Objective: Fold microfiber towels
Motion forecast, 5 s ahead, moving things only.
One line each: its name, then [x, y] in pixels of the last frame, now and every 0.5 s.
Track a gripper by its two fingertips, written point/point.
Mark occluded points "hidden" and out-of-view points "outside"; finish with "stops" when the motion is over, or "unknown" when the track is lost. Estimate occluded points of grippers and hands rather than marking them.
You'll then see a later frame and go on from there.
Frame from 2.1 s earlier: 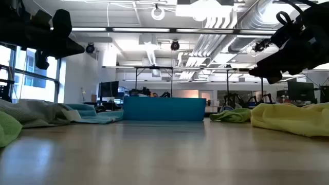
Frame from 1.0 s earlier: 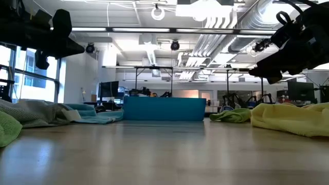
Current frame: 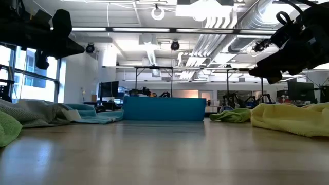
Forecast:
robot's left gripper: [83, 46]/[83, 45] [83, 46]/[83, 45] [83, 46]/[83, 45] [83, 45]/[83, 45] [83, 46]/[83, 45] [83, 44]/[83, 43] [87, 12]/[87, 11] outside [131, 23]/[131, 22] [140, 74]/[141, 73] [118, 114]/[119, 114]
robot's right gripper: [256, 66]/[249, 73] [256, 66]/[249, 73] [256, 66]/[249, 73] [256, 66]/[249, 73] [256, 66]/[249, 73] [253, 53]/[245, 61] [246, 27]/[241, 36] [228, 24]/[227, 33] [214, 37]/[214, 44] [209, 67]/[211, 73] [208, 73]/[211, 79]

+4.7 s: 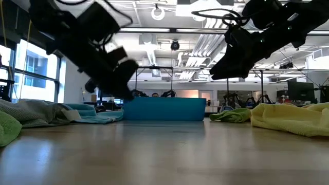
blue microfiber towel: [91, 115] [93, 116] [93, 117] [91, 119] [90, 120] [86, 121] [101, 122] [128, 125] [133, 126] [133, 126] [141, 128]
robot's left gripper: [130, 97]/[131, 97] [118, 118]/[119, 118] [121, 124]/[121, 124] [88, 118]/[87, 117] [142, 106]/[142, 106] [126, 111]/[126, 111] [153, 123]/[153, 123] [199, 114]/[200, 114] [179, 92]/[179, 92] [140, 112]/[140, 112] [146, 112]/[146, 112]
robot's right gripper: [208, 73]/[211, 78] [208, 76]/[211, 81] [208, 77]/[211, 81] [208, 77]/[210, 80] [206, 70]/[206, 75] [205, 71]/[207, 75] [204, 86]/[207, 88] [199, 92]/[200, 96] [200, 90]/[199, 93] [187, 108]/[187, 109] [205, 131]/[202, 128]

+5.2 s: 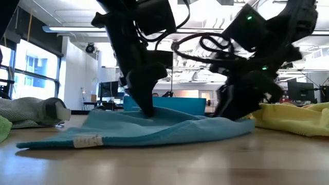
blue microfiber towel: [147, 129] [177, 130] [177, 130] [177, 130] [178, 130] [178, 131] [178, 134] [178, 137] [173, 143] [170, 145] [170, 145]
robot's left gripper: [149, 111]/[150, 111] [157, 112]/[157, 112] [153, 112]/[153, 112] [148, 113]/[149, 113] [141, 115]/[141, 115] [125, 119]/[125, 119] [122, 128]/[122, 128] [106, 146]/[105, 146] [47, 148]/[45, 148] [84, 93]/[83, 92] [132, 94]/[131, 95]
robot's right gripper: [221, 131]/[215, 128] [241, 110]/[234, 110] [197, 101]/[198, 99] [188, 114]/[190, 113] [192, 126]/[194, 125] [211, 128]/[213, 127] [242, 117]/[244, 119] [220, 96]/[223, 96] [218, 120]/[221, 118] [230, 114]/[230, 117] [222, 105]/[224, 104]

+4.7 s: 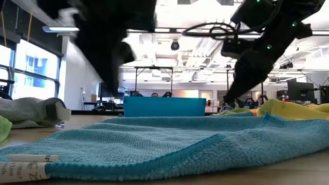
blue microfiber towel: [170, 145] [170, 145] [170, 145] [170, 145] [170, 145] [170, 144] [170, 143] [171, 142] [172, 139] [173, 136] [171, 127]
robot's left gripper: [117, 89]/[116, 89] [131, 95]/[130, 97] [132, 106]/[130, 107] [123, 118]/[122, 120] [127, 120]/[126, 121] [126, 121]/[126, 121] [126, 121]/[126, 121] [127, 120]/[127, 121] [127, 120]/[127, 121] [132, 110]/[132, 110] [136, 90]/[136, 90]
robot's right gripper: [223, 102]/[224, 102] [222, 106]/[224, 104] [223, 111]/[224, 112] [224, 122]/[223, 122] [226, 123]/[225, 123] [229, 125]/[227, 125] [229, 112]/[226, 114] [227, 124]/[226, 124] [228, 127]/[228, 126] [228, 121]/[228, 121] [221, 100]/[221, 100]

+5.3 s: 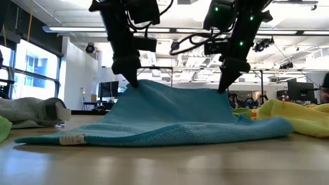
blue microfiber towel: [168, 118] [168, 116] [162, 119] [159, 121] [161, 121] [165, 122] [169, 123] [167, 122] [170, 123] [168, 123] [166, 121]
robot's right gripper: [219, 92]/[219, 92] [218, 89]/[218, 88] [228, 77]/[228, 75] [218, 99]/[217, 100] [230, 123]/[226, 122] outside/[318, 124] [266, 114]/[253, 117] [236, 131]/[232, 127] [277, 105]/[266, 108] [276, 138]/[266, 136] [257, 127]/[251, 125]

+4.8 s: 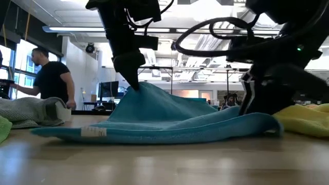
blue microfiber towel: [164, 121] [168, 122] [165, 122] [166, 122] [169, 129] [170, 132] [167, 131] [164, 129] [164, 129] [164, 129] [167, 128]
robot's left gripper: [136, 85]/[136, 85] [135, 85]/[135, 85] [136, 85]/[136, 85] [135, 85]/[136, 85] [135, 87]/[135, 87] [134, 86]/[134, 86] [129, 84]/[129, 84] [137, 78]/[137, 78] [137, 78]/[137, 78] [137, 79]/[137, 79] [132, 80]/[132, 81]
robot's right gripper: [242, 129]/[239, 125] [275, 105]/[266, 106] [290, 142]/[281, 138] [268, 139]/[261, 136] outside [247, 89]/[241, 88] [222, 98]/[217, 94] [206, 101]/[204, 100] [202, 116]/[202, 116] [206, 119]/[206, 119] [211, 96]/[211, 96]

